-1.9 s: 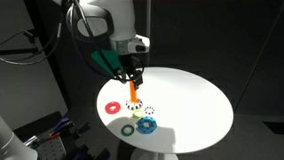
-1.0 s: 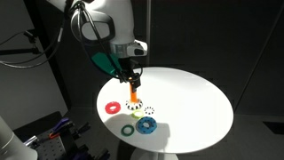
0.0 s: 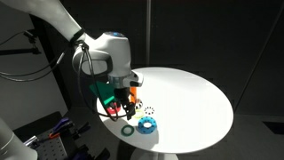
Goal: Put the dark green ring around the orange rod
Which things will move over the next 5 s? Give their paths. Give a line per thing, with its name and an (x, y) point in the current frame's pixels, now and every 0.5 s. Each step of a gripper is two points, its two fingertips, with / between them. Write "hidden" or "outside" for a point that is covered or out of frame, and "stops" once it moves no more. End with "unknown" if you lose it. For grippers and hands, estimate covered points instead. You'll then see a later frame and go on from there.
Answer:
gripper: (128, 119)/(119, 108) (127, 125)/(118, 113) (126, 126)/(117, 114) (129, 129)/(120, 117) (132, 131)/(123, 119) (133, 132)/(124, 120) (134, 133)/(125, 122) (134, 133)/(125, 122) (134, 134)/(125, 123) (132, 134)/(126, 126) (135, 133)/(128, 124)

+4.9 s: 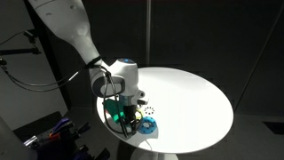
dark green ring: (128, 130) (132, 122) (134, 113) (136, 101) (136, 88) (133, 81) (131, 78) (130, 79) (131, 79) stops
gripper: (133, 134)/(127, 126) (138, 127)/(131, 119) (139, 118)/(133, 110) (142, 105)/(135, 98) (142, 92)/(135, 85) (139, 82)/(133, 76) (136, 80)/(130, 74) (135, 81)/(129, 76) (135, 82)/(129, 76) stops

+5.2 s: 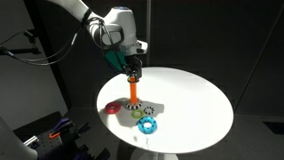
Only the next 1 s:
dark green ring: (132, 80) (132, 80) (133, 94)

